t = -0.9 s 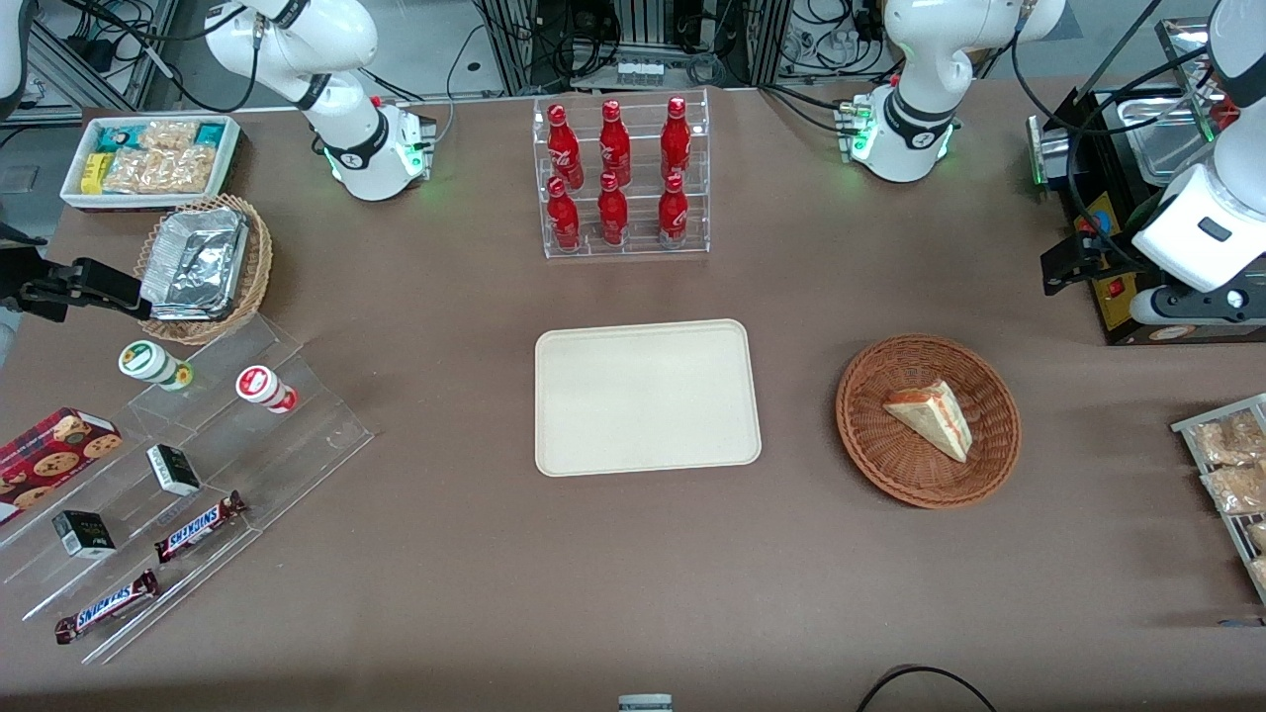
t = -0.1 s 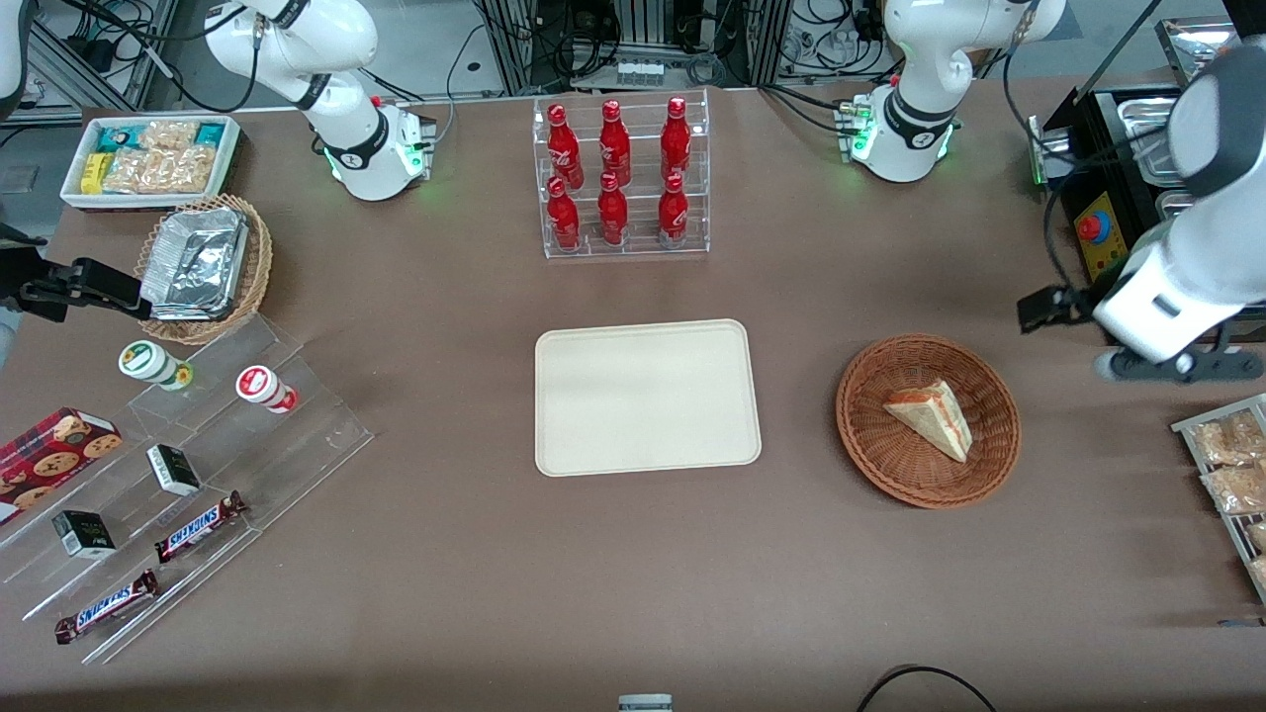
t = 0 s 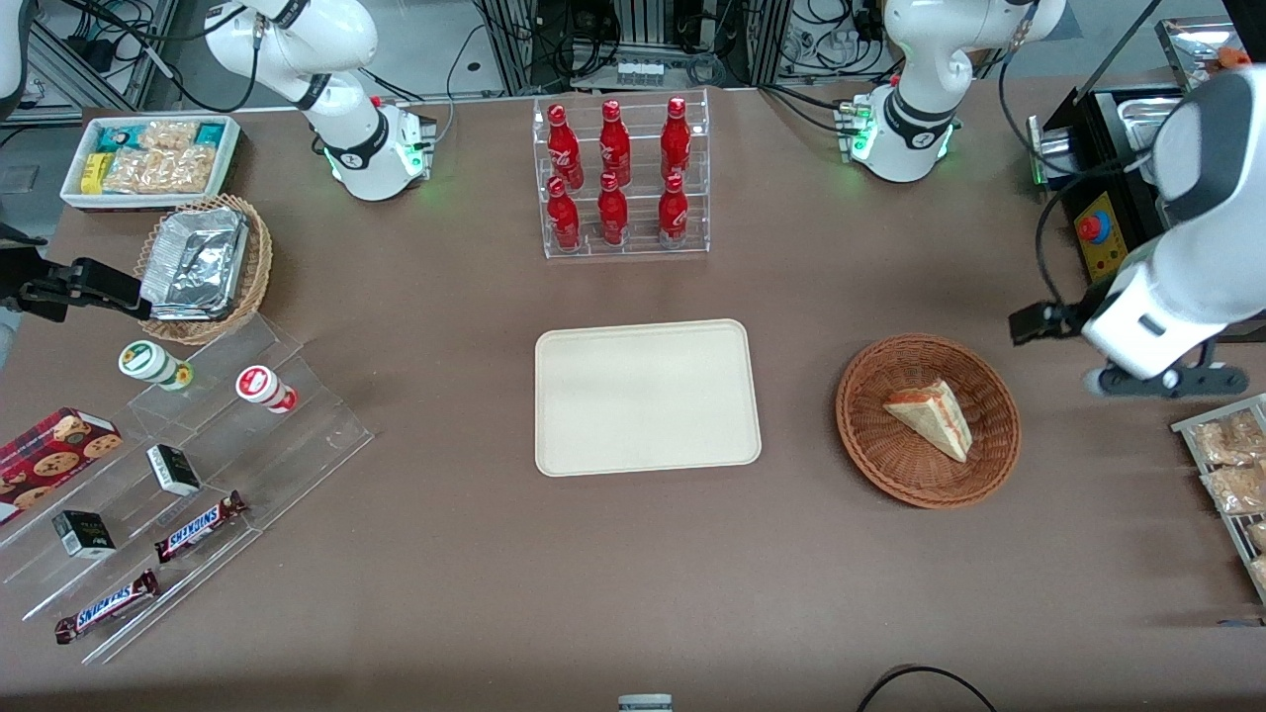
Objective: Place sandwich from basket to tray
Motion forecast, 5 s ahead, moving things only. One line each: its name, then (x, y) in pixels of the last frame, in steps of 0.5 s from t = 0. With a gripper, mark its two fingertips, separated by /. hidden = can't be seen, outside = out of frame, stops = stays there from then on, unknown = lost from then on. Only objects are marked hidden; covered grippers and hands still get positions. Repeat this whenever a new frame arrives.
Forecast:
triangular sandwich: (932, 417) (932, 417) (932, 417) (932, 417) (932, 419) (932, 422) (937, 413) (888, 393) (768, 383) (686, 388) (651, 391)
gripper: (1017, 340)/(1093, 339) (975, 396)/(1036, 377) (945, 406)/(996, 381) (931, 405)/(974, 376) (918, 410)/(957, 380) (913, 414)/(944, 388) (929, 407)/(940, 397) (902, 368)/(911, 362) (753, 352)/(764, 349) (673, 356)/(684, 355) (642, 365)/(652, 365)

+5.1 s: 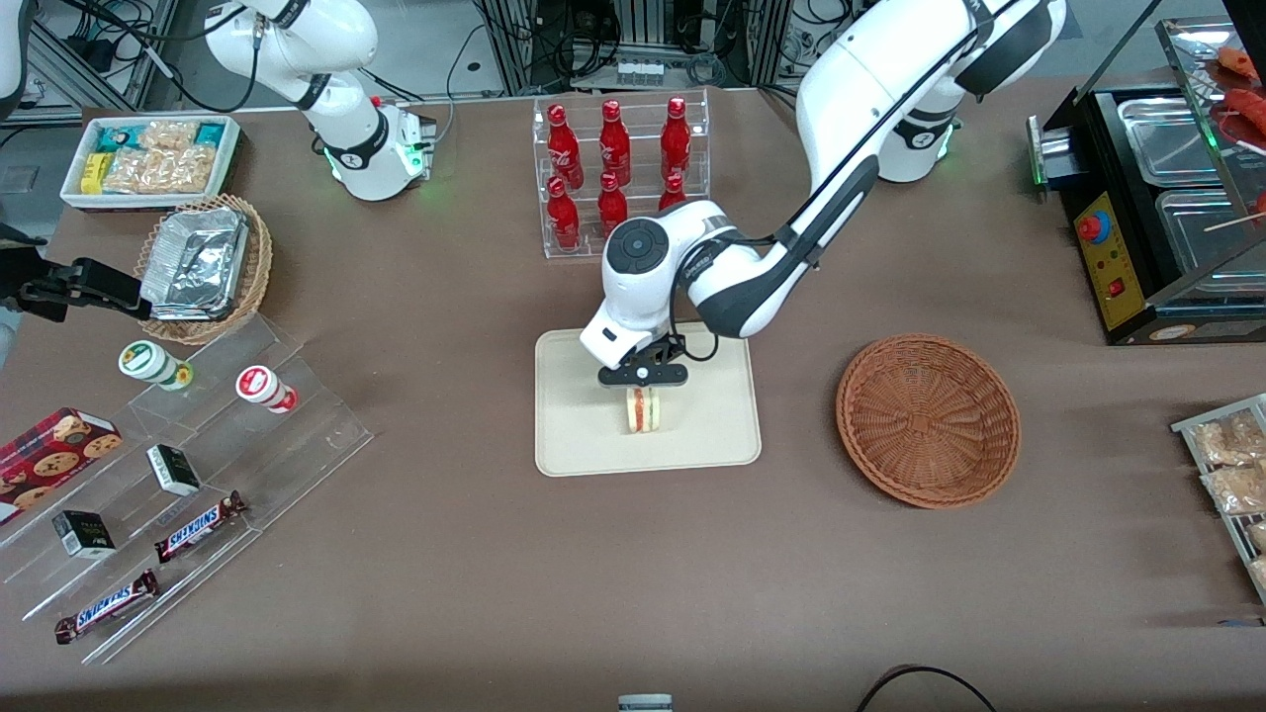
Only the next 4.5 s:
gripper: (637, 369)/(647, 368) (636, 373)/(651, 372) (617, 377)/(668, 370) (680, 374)/(740, 351) (818, 352)/(887, 328) (961, 336)/(1040, 326) (1037, 306)/(1115, 308) (1036, 313)/(1116, 316) (1049, 290)/(1131, 293) (1054, 281)/(1137, 283)

